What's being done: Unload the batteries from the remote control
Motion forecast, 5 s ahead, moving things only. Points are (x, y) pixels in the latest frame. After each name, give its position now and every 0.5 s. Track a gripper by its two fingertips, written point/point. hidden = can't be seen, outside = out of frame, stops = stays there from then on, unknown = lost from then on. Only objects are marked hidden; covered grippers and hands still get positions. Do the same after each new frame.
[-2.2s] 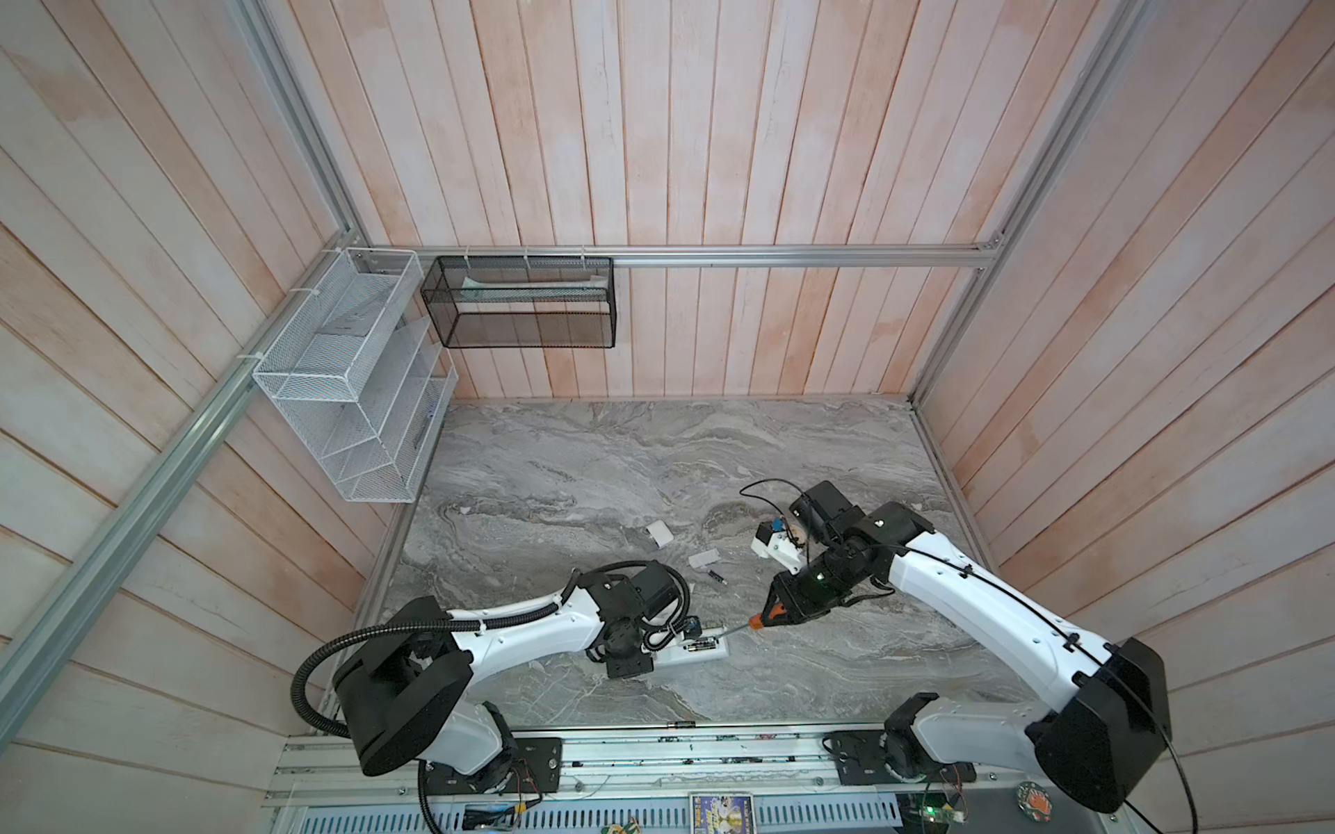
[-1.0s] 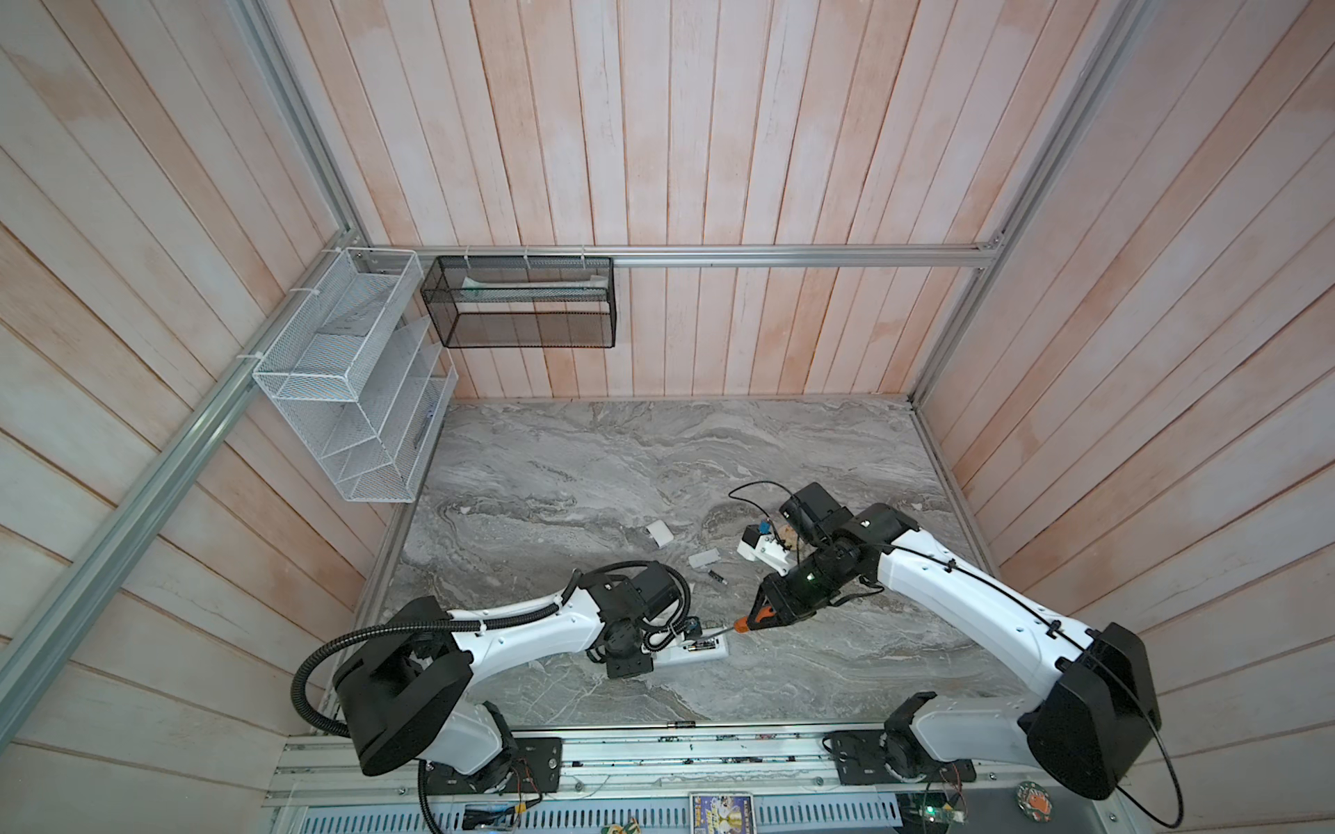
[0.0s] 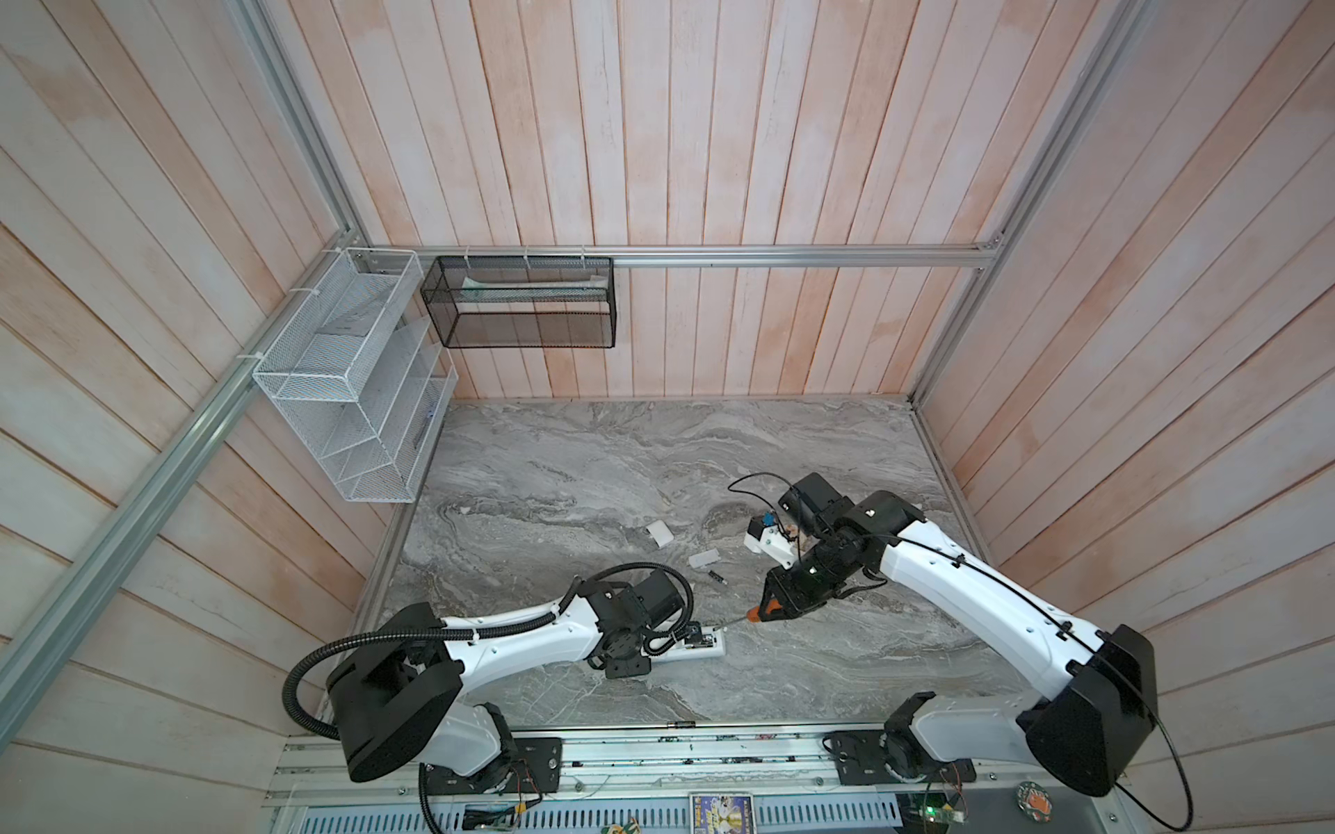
orange-handled screwdriver: (751, 617) (749, 621) (746, 621) (742, 623) (737, 632) (736, 649) (734, 636) (730, 581) (733, 584) (742, 625) (751, 667)
robot's right gripper: (762, 617)/(771, 613) (760, 622)/(769, 618) (756, 621)/(765, 617) (753, 625)/(763, 622) (740, 638)/(751, 640) (738, 660)/(750, 661) (739, 709)/(748, 707) (719, 644)/(729, 641) (760, 623)/(771, 621) (768, 686)/(778, 683) (767, 703)/(777, 700)

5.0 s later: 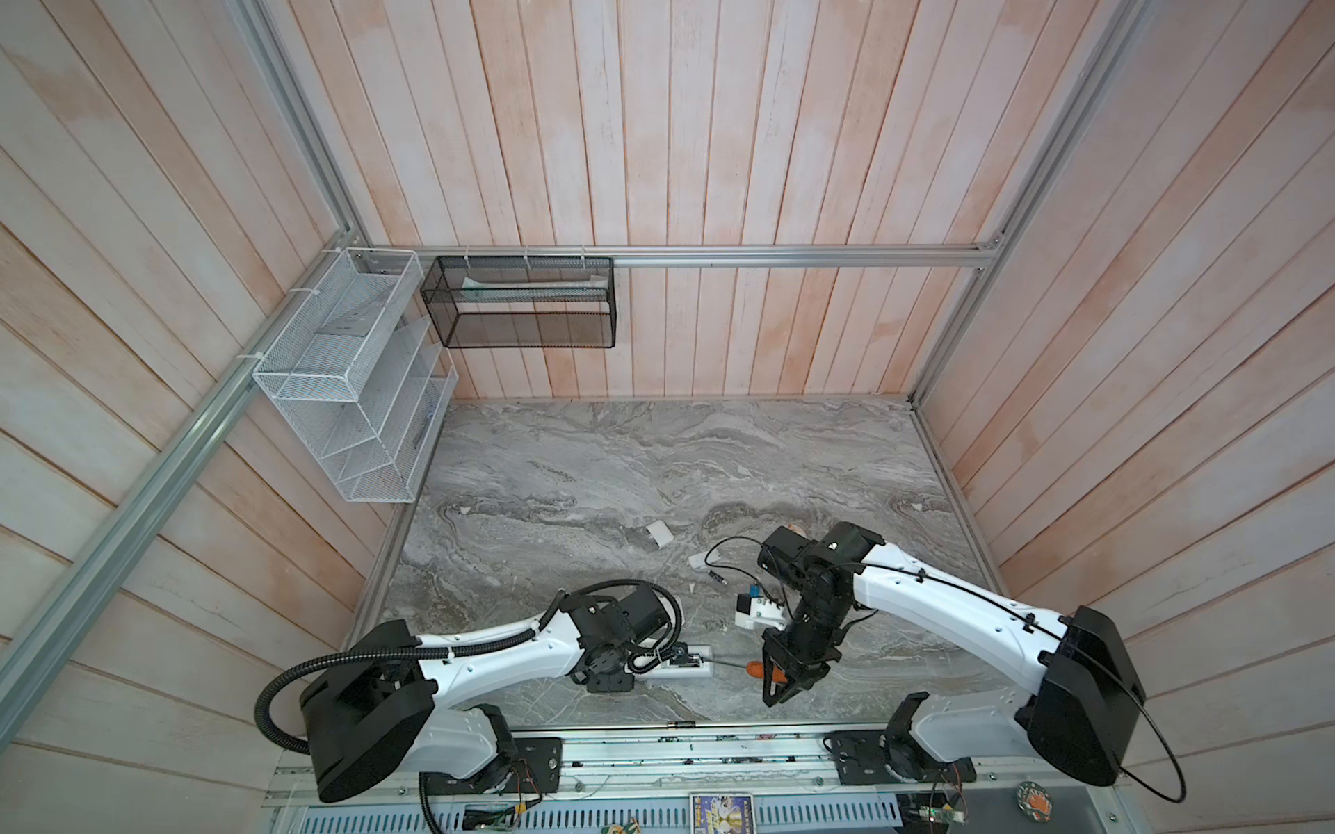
orange-handled screwdriver: (751, 667) (749, 671) (748, 665) (747, 665) (737, 653) (716, 619) (690, 578) (664, 536) (653, 525) (647, 521) (666, 525)
robot's left gripper: (620, 649)/(620, 678) (620, 648)/(620, 678) (621, 648)/(620, 678) (621, 645)/(621, 675) (620, 646)/(619, 676) (629, 558)/(650, 609) (629, 504)/(664, 522) (644, 491)/(657, 495) (639, 485)/(639, 485) (620, 490)/(621, 489) (617, 488)/(617, 487)
robot's right gripper: (767, 703)/(777, 700) (764, 705)/(774, 703) (763, 699)/(773, 697) (761, 698)/(771, 697) (756, 697)/(766, 696) (728, 649)/(736, 647) (684, 559)/(689, 558) (666, 569)/(668, 567) (662, 562)/(664, 554) (663, 556)/(679, 534) (656, 535)/(666, 524)

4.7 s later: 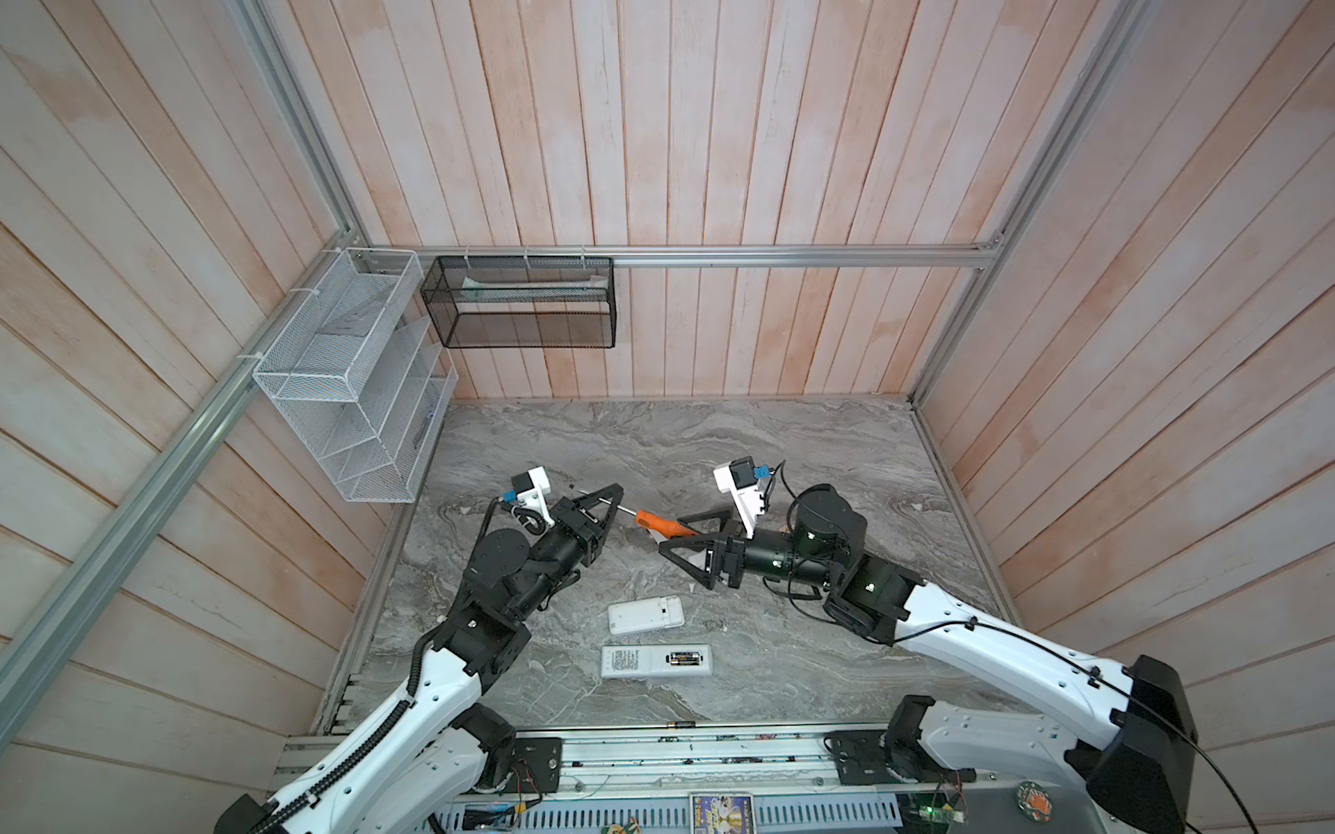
orange-handled screwdriver: (647, 519) (679, 528) (711, 537) (743, 546) (753, 571) (758, 589) (758, 592) (757, 592) (755, 587) (754, 586) (759, 597)
robot's left gripper: (619, 488)/(619, 487) (617, 488)/(617, 487) (595, 505)/(600, 489) (636, 546)/(662, 571) (632, 610)/(641, 648) (638, 623)/(642, 661) (638, 646)/(639, 678) stops
robot's right gripper: (661, 547)/(677, 525) (657, 530)/(664, 523) (690, 503)/(695, 500) (756, 548)/(765, 548) (768, 571)/(777, 570) (772, 591)/(782, 589) (771, 591)/(780, 590) (770, 590)/(779, 589) (768, 586)/(776, 585) (768, 583)/(777, 582) (773, 595)/(782, 594)

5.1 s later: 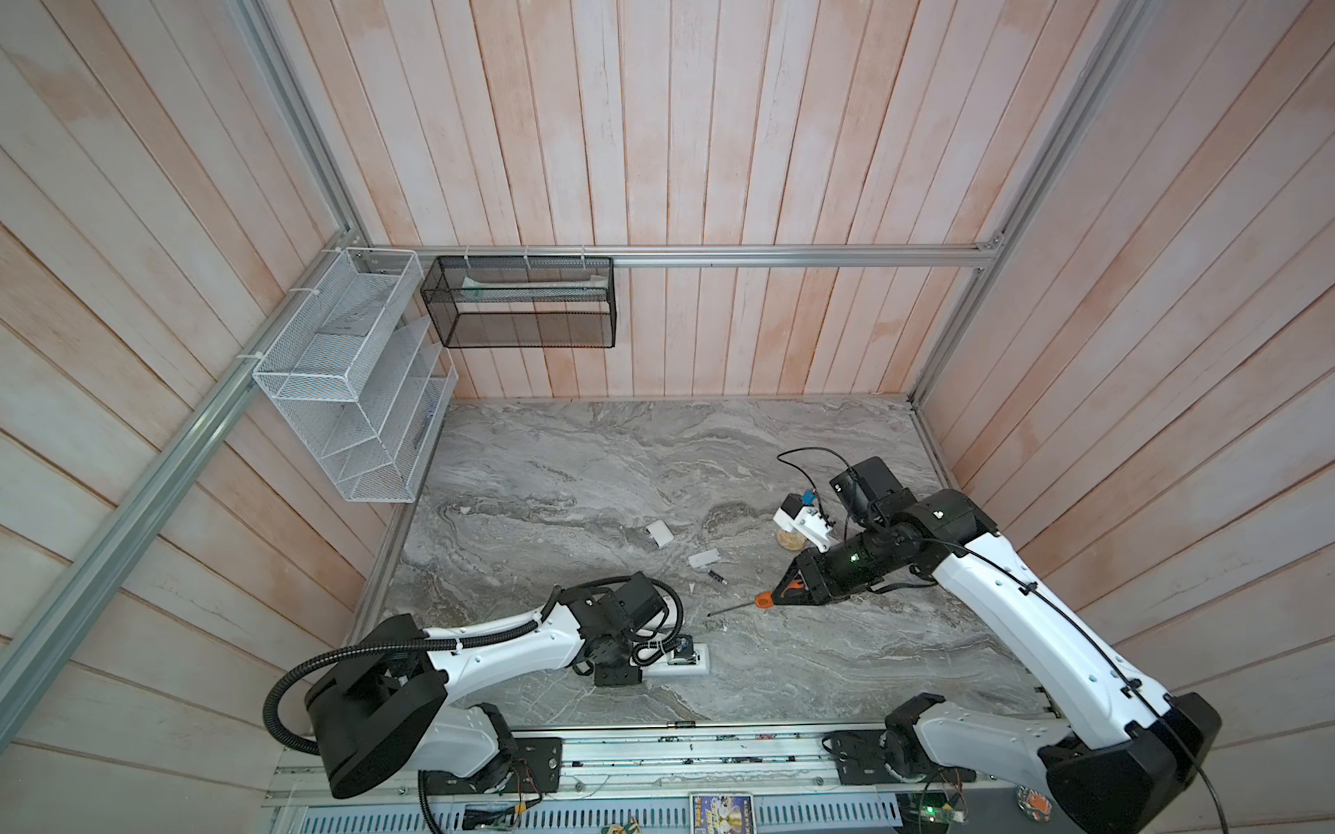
orange-handled screwdriver: (761, 600) (758, 632) (748, 641) (740, 643) (738, 645) (738, 648) (737, 634) stops
robot's right gripper: (774, 599)/(783, 598) (771, 641)/(780, 638) (758, 634)/(767, 631) (750, 643)/(759, 639) (749, 642)/(757, 638) (749, 643)/(758, 640) (746, 624)/(755, 620) (743, 627)/(752, 621) stops

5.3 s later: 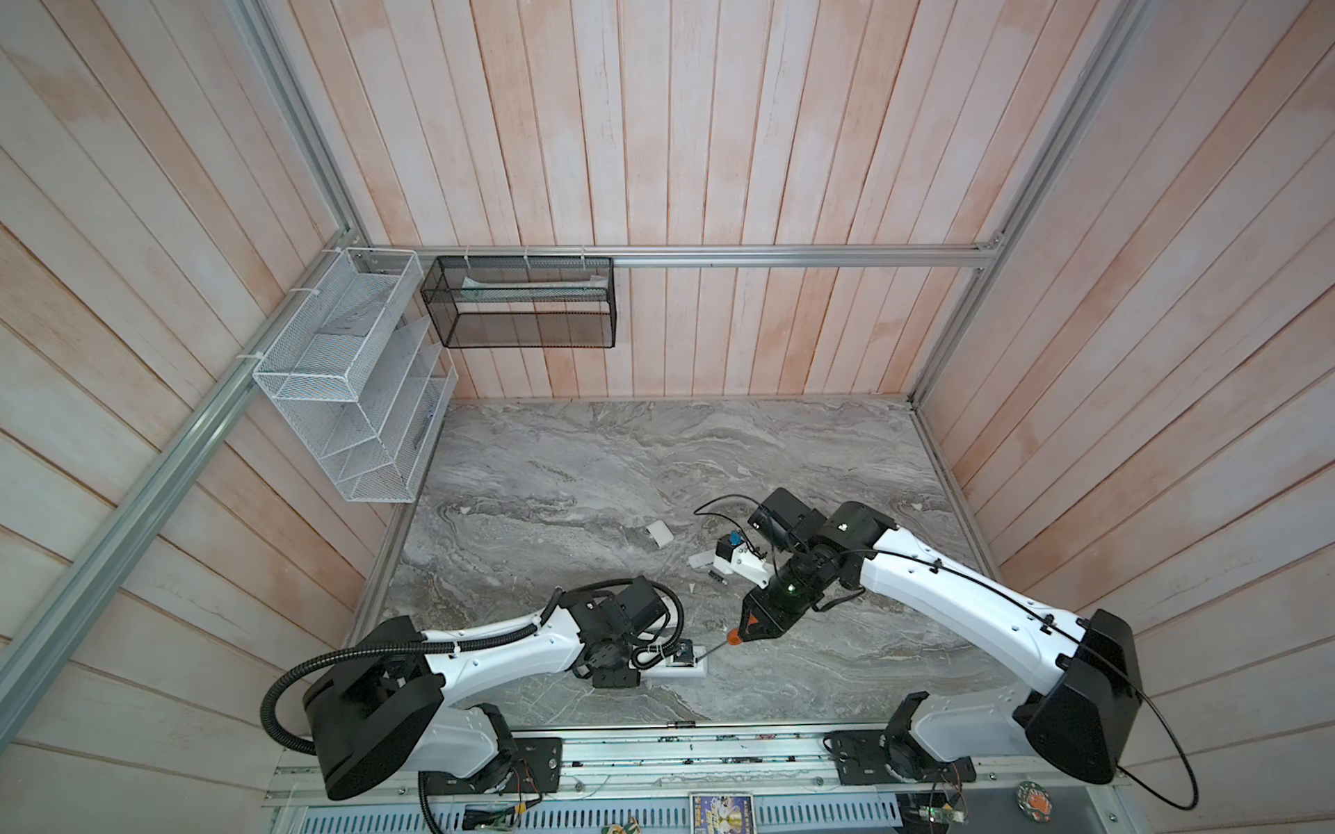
orange-handled screwdriver: (732, 638) (732, 638) (732, 640) (733, 645) (737, 654) (739, 664) (740, 671) (738, 670) (736, 669) (729, 662) (733, 656)
robot's right gripper: (742, 637)/(750, 630) (742, 638)/(750, 631) (741, 640)/(750, 634) (742, 643)/(750, 637) (747, 659)/(755, 652) (748, 683)/(755, 675) (744, 685)/(750, 676) (743, 682)/(749, 672) (742, 680)/(749, 670) (736, 667)/(743, 657) (745, 665)/(754, 657)

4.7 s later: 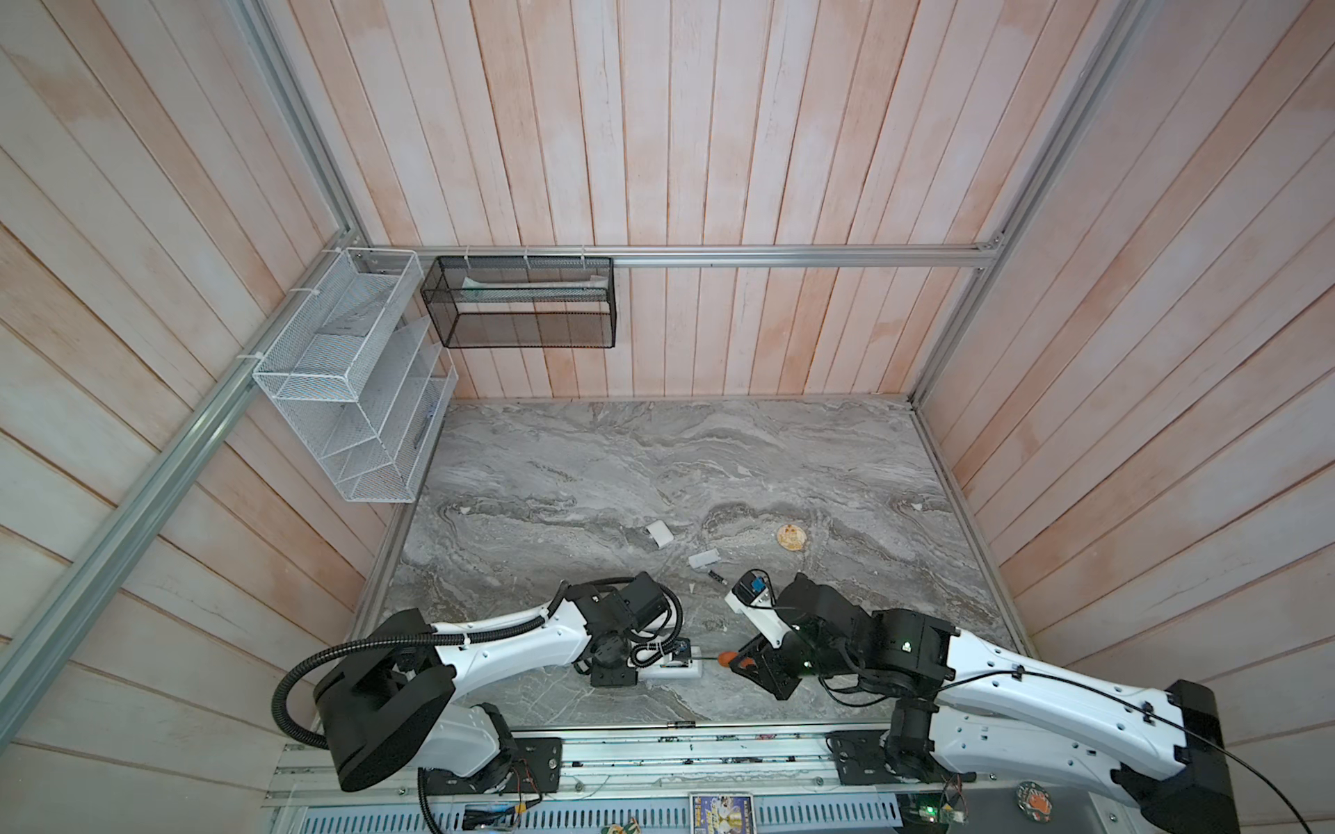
robot's left gripper: (625, 652)/(624, 680) (625, 652)/(625, 680) (626, 651)/(625, 680) (625, 651)/(625, 680) (625, 652)/(624, 681) (622, 653)/(622, 682) (622, 653)/(621, 682) (621, 651)/(622, 679) (621, 650)/(622, 678) (641, 638)/(647, 663) (644, 654)/(652, 676)
robot's right gripper: (732, 665)/(740, 656) (747, 663)/(756, 656) (742, 668)/(751, 660) (743, 672)/(751, 665) (744, 679)/(751, 672) (742, 676)/(749, 669) (736, 672)/(742, 664) (736, 675)/(741, 666) (739, 673)/(745, 665) (749, 642)/(757, 635) (770, 632)/(780, 627)

